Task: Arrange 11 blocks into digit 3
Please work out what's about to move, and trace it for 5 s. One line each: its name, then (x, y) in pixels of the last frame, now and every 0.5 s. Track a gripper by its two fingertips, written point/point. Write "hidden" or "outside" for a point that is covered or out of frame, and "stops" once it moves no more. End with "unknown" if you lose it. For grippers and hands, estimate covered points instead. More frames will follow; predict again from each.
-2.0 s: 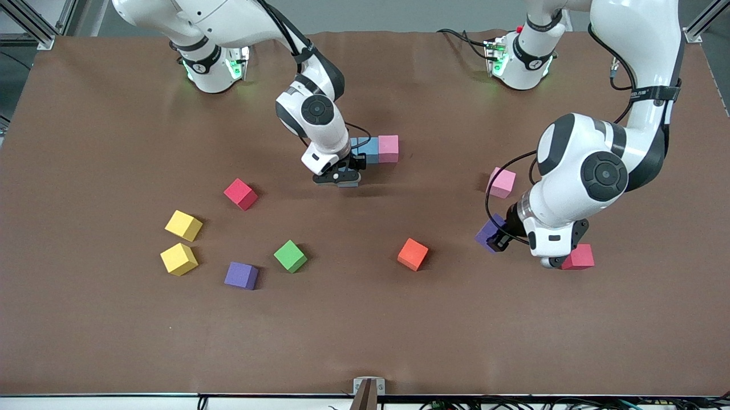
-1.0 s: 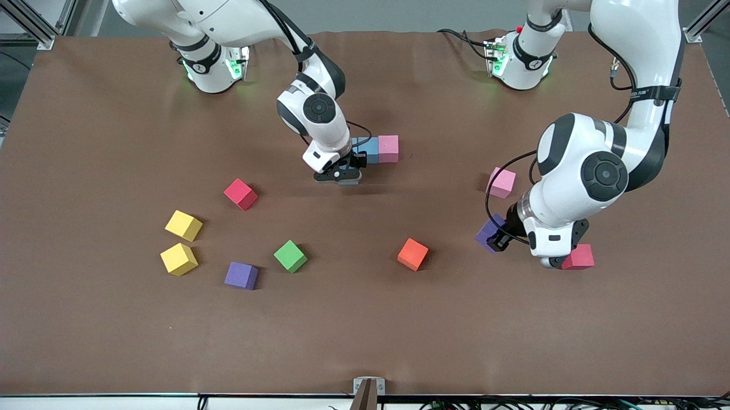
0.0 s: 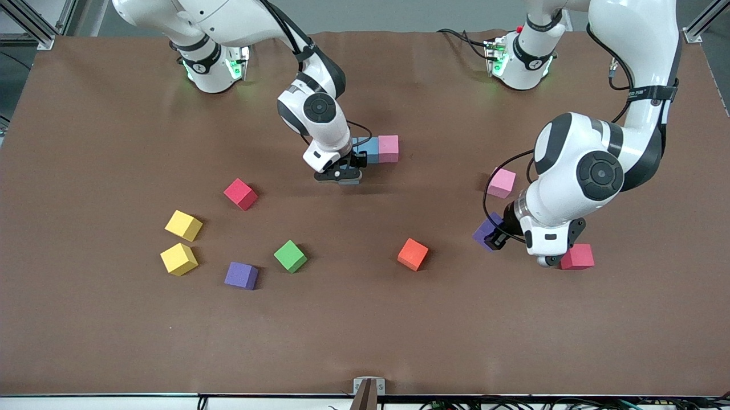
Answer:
purple block: (489, 232) (487, 232) (483, 231) (474, 229) stops
robot's left gripper: (489, 241)/(501, 226) (488, 242)/(501, 227) (483, 241)/(495, 226) (474, 239)/(486, 223) stops
robot's right gripper: (339, 171)/(357, 170) (339, 171)/(357, 170) (340, 171)/(357, 169) (340, 170)/(357, 169) (340, 170)/(357, 168) (340, 170)/(357, 168) (336, 170)/(364, 168) (329, 170)/(359, 169) (285, 197)/(316, 203) (239, 210)/(267, 222) (192, 210)/(221, 223)

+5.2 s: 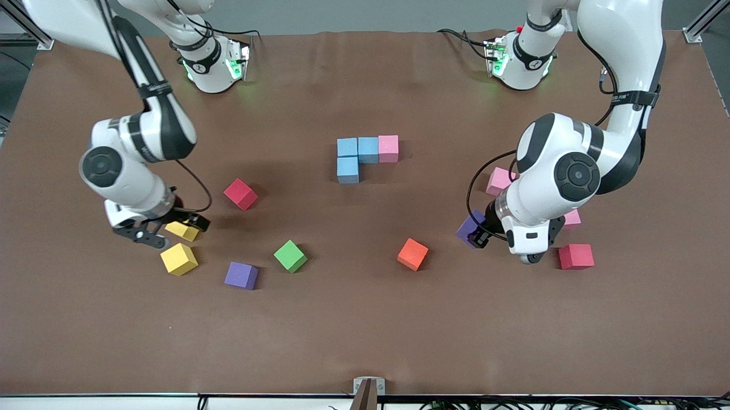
purple block: (472, 229) (471, 229) (471, 229) (471, 228) (471, 225) (470, 224) (469, 224) (464, 220) (454, 215) (448, 211) (442, 207)
yellow block: (184, 226) (184, 226) (185, 226) (188, 226) (211, 218) (287, 199) (338, 195) (347, 195) (348, 192) stops
robot's left gripper: (472, 238)/(484, 223) (471, 238)/(483, 222) (471, 238)/(483, 222) (471, 236)/(483, 220) (471, 234)/(482, 218) (470, 233)/(481, 217) (470, 233)/(481, 217) (465, 232)/(476, 215) (456, 227)/(467, 211) (447, 220)/(458, 204) (444, 217)/(454, 200)
robot's right gripper: (175, 217)/(205, 228) (154, 230)/(181, 238) (166, 225)/(192, 232) (179, 220)/(196, 224) (200, 216)/(219, 216) (279, 198)/(299, 194) (329, 195)/(348, 193) (337, 199)/(354, 197) (338, 192)/(355, 191) (340, 188)/(357, 187) (340, 187)/(357, 186)

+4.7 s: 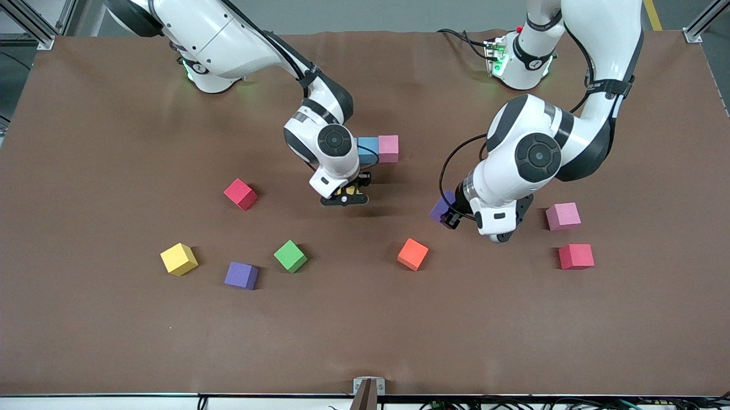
purple block: (446, 210) (438, 204) (431, 202) (420, 201) (404, 194) (390, 188) (382, 189) (375, 191) (372, 191) stops
robot's left gripper: (445, 219)/(456, 202) (442, 215)/(452, 197) (431, 210)/(440, 194) (421, 213)/(424, 194) (407, 205)/(407, 186) (391, 195)/(390, 178) (384, 194)/(383, 177) (377, 200)/(376, 183) (373, 199)/(372, 183) stops
robot's right gripper: (340, 188)/(357, 187) (340, 186)/(357, 185) (340, 186)/(357, 185) (332, 188)/(360, 186) (323, 197)/(353, 196) (297, 213)/(328, 217) (256, 234)/(286, 243) (223, 248)/(253, 258) (222, 265)/(254, 269) (227, 274)/(258, 278) (223, 278)/(252, 282)

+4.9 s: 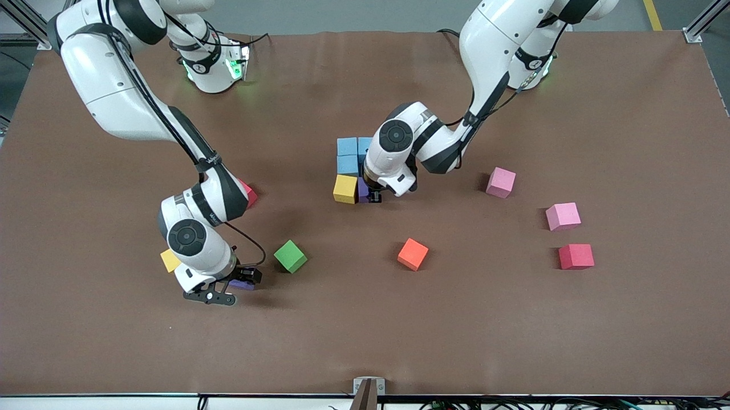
purple block: (241, 276) (248, 274) (266, 269) (284, 254) (319, 226) (337, 215) (342, 213) (344, 210) stops
robot's left gripper: (370, 197)/(369, 181) (368, 196)/(368, 180) (369, 197)/(368, 179) (370, 203)/(369, 175) (371, 202)/(370, 173) (388, 204)/(388, 174) (411, 237)/(419, 206) (417, 258)/(429, 229) (415, 264)/(428, 236) (412, 266)/(425, 239) (410, 268)/(422, 242)
robot's right gripper: (223, 277)/(253, 282) (230, 279)/(249, 282) (253, 272)/(271, 273) (272, 255)/(292, 254) (304, 232)/(324, 231) (329, 219)/(347, 216) (329, 220)/(347, 218) (328, 218)/(346, 217) (332, 213)/(349, 212) stops

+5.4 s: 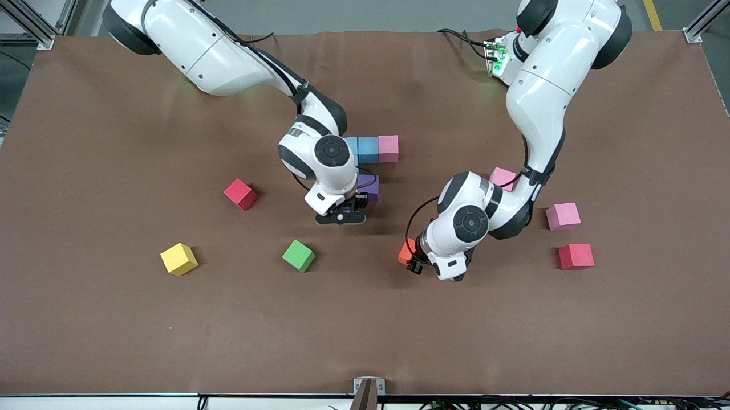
orange block: (413, 253) (412, 238) (412, 219) (410, 204) (402, 199) (400, 195) (395, 194) (392, 191) stops
robot's left gripper: (410, 264)/(417, 246) (409, 255)/(413, 239) (415, 226)/(416, 209) (411, 213)/(410, 197) (404, 206)/(403, 190) (403, 203)/(401, 187) (396, 201)/(395, 185) (394, 198)/(392, 183) stops
robot's right gripper: (336, 211)/(354, 210) (337, 211)/(354, 210) (337, 211)/(355, 210) (337, 212)/(355, 211) (328, 213)/(358, 211) (326, 218)/(356, 217) (313, 221)/(344, 219) (285, 231)/(318, 232) (245, 248)/(277, 254) (243, 247)/(274, 256) (250, 244)/(280, 257)

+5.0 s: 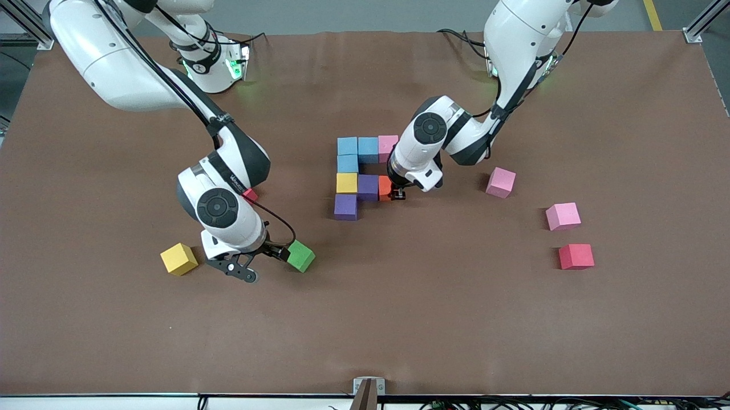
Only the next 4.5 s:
green block: (299, 256) (299, 256) (299, 256) (299, 256) (299, 256) (299, 256) (300, 257) (300, 257) (309, 253) (325, 244)
robot's left gripper: (391, 196)/(390, 180) (391, 198)/(390, 176) (390, 202)/(388, 174) (392, 198)/(390, 169) (419, 219)/(421, 189) (463, 242)/(470, 211) (528, 255)/(543, 228) (564, 246)/(591, 232) (566, 229)/(595, 223) (559, 223)/(587, 219)
robot's right gripper: (251, 244)/(280, 257) (260, 248)/(289, 262) (267, 253)/(294, 268) (271, 254)/(298, 269) (275, 255)/(301, 270) (278, 257)/(302, 271) (283, 254)/(306, 267) (289, 255)/(305, 264) (301, 250)/(317, 258) (314, 246)/(333, 246)

